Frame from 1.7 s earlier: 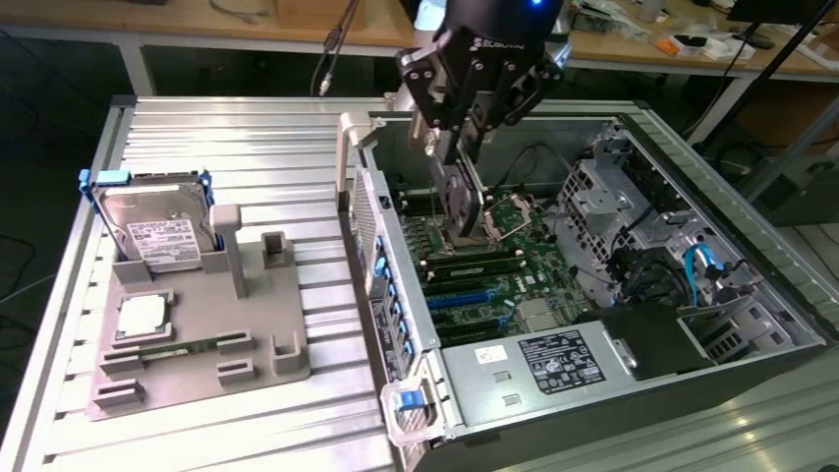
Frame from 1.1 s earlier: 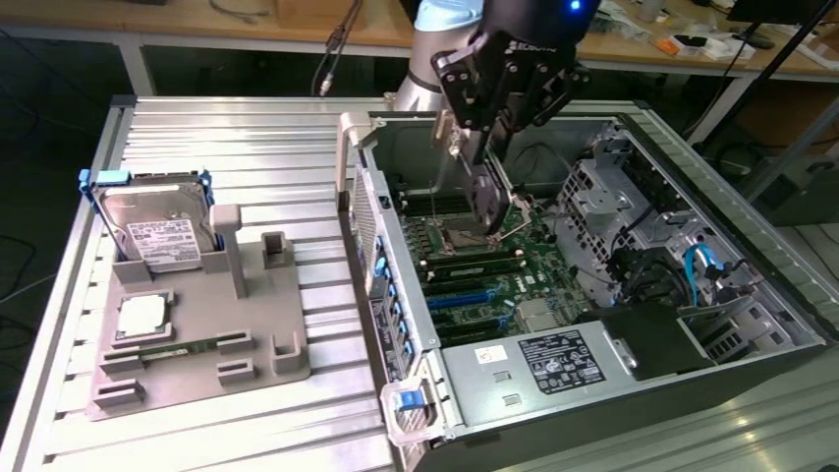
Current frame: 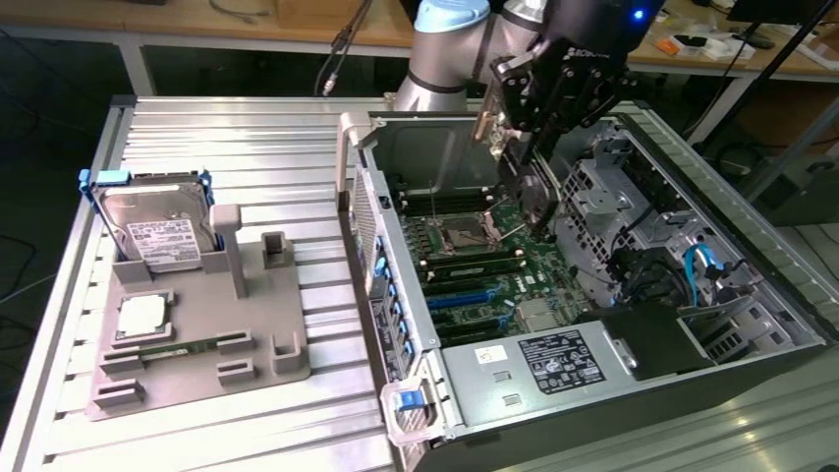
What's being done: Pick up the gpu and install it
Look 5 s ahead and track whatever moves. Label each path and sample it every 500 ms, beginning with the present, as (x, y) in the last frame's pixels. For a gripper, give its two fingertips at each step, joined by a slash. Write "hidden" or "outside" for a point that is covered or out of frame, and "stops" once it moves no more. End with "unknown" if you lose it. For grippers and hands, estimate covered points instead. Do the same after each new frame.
graphics card: (522, 169) (541, 166) (550, 165) (551, 165) (548, 165) (546, 165) (544, 165) (541, 166) (538, 167) (535, 168) (532, 170)
gripper: (541, 151)/(525, 152) (561, 150)/(546, 152) (573, 151)/(558, 152) (572, 151)/(558, 152) (570, 151)/(557, 153) (569, 151)/(556, 155) (567, 151)/(555, 156) (565, 152)/(555, 158) stops

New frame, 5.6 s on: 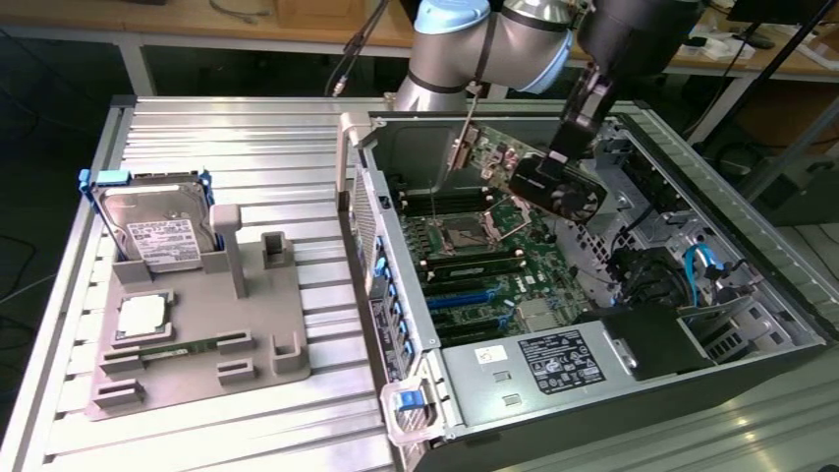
graphics card: (530, 173) (527, 176) (526, 178) (523, 181) (520, 184) (518, 187) (516, 191) (513, 194) (505, 214) (492, 244) (482, 269)
gripper: (556, 157)/(552, 166) (554, 159)/(551, 168) (552, 160)/(551, 171) (550, 162)/(550, 173) (548, 164)/(550, 175) (547, 165)/(550, 177) (545, 167)/(549, 179) (542, 173)/(547, 185) (533, 190)/(540, 201) (507, 224)/(514, 235) (482, 251)/(488, 263)

